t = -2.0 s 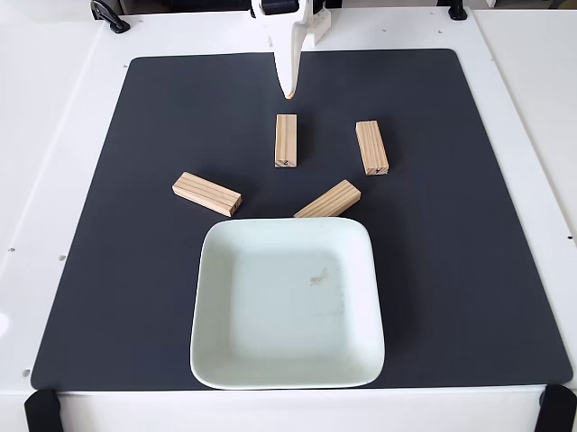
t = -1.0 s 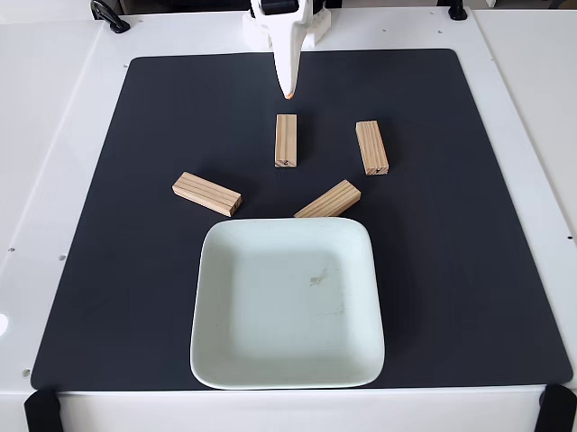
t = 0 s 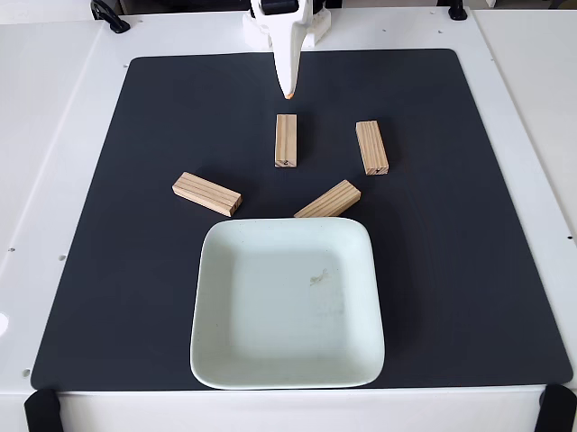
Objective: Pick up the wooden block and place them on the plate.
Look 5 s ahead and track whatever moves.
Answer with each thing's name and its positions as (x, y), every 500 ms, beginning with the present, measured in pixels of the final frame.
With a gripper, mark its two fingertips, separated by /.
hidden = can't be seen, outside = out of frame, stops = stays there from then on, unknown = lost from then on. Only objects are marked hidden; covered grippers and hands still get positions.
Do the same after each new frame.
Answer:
gripper: (289, 100)/(289, 100) (293, 100)/(293, 100) (262, 88)/(262, 88) (212, 78)/(212, 78) (224, 145)/(224, 145) (216, 167)/(216, 167) (221, 150)/(181, 187) (216, 146)/(171, 187) (211, 166)/(165, 208) (220, 174)/(179, 218) (223, 184)/(184, 229)

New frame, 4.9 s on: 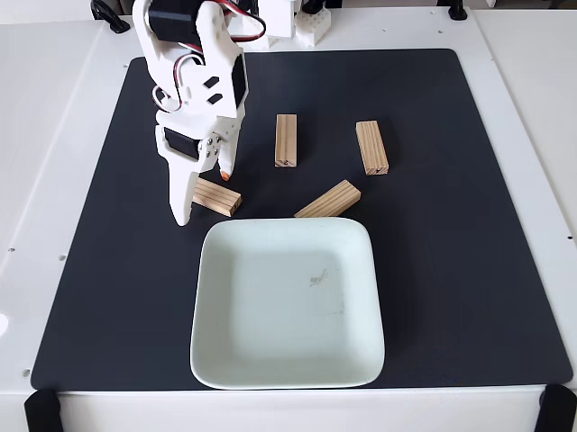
wooden block: (207, 194) (207, 194) (208, 194) (209, 193) (212, 184) (229, 147) (246, 90) (235, 72) (248, 278) (285, 323) (296, 328)
gripper: (225, 182)/(186, 227) (221, 187)/(181, 231) (222, 187)/(181, 231) (222, 189)/(206, 207) (222, 192)/(213, 202) (249, 133)/(244, 141) (254, 95)/(255, 96) (245, 80)/(239, 67) (261, 298)/(257, 301) (294, 331)/(293, 339) (303, 332)/(303, 340)

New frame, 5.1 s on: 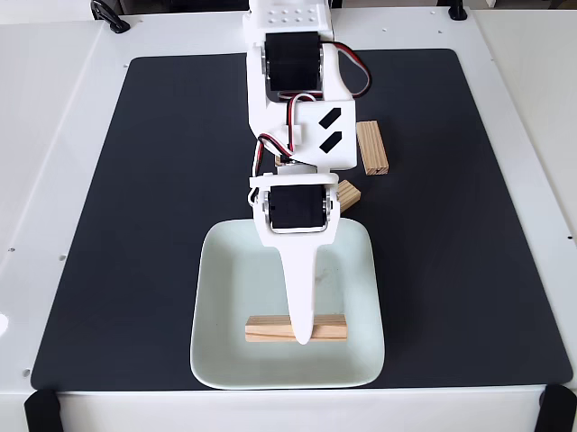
wooden block: (296, 328) (312, 334) (307, 337) (290, 337) (292, 346) (295, 340) (298, 323) stops
gripper: (308, 332)/(307, 339) (321, 338)/(322, 345) (317, 341)/(317, 348) (301, 341)/(300, 349) (300, 342)/(299, 350) (300, 342)/(298, 354) (301, 337)/(299, 350) (328, 190)/(328, 190) (338, 128)/(338, 128) (327, 131)/(327, 131) (320, 107)/(320, 107)

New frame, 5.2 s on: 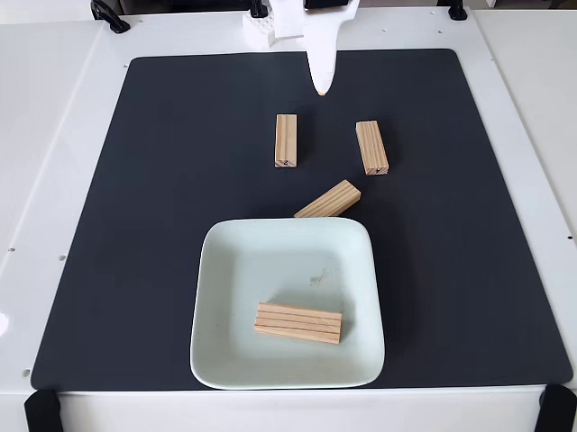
gripper: (319, 93)/(319, 94) (247, 82)/(247, 82) (240, 114)/(240, 114) (232, 85)/(232, 85) (260, 115)/(260, 115) (287, 135)/(287, 135) (301, 132)/(253, 143) (303, 127)/(253, 138) (301, 126)/(255, 138) (297, 125)/(253, 136) (298, 133)/(254, 145)

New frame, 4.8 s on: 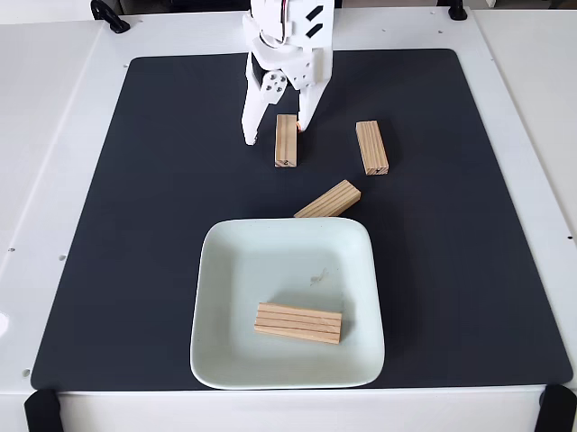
wooden block: (286, 140) (286, 140) (282, 144) (293, 134) (295, 98) hidden hidden hidden hidden (297, 333) (303, 348)
gripper: (297, 133)/(253, 144) (298, 140)/(254, 151) (295, 142)/(275, 146) (297, 141)/(282, 144) (297, 99)/(283, 101) (291, 21)/(286, 7) (282, 26)/(281, 9) (267, 272)/(265, 275) (266, 341)/(264, 348) (297, 336)/(297, 344) (302, 336)/(302, 344)

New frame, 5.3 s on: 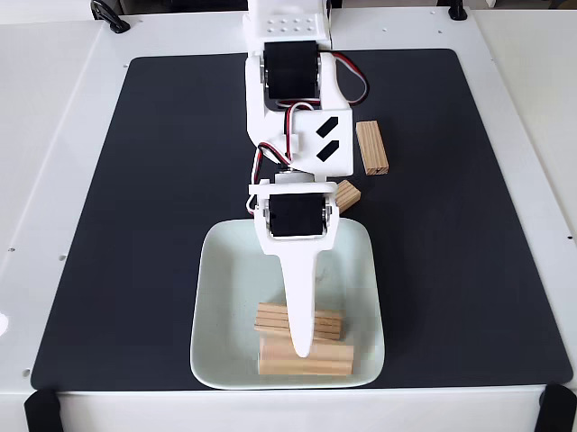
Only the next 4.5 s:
wooden block: (306, 355) (301, 348) (296, 341) stops
gripper: (302, 337)/(303, 356) (298, 336)/(299, 359) (329, 222)/(329, 222) (339, 116)/(339, 116) (303, 125)/(303, 125) (307, 182)/(319, 186) (308, 188)/(359, 207) stops

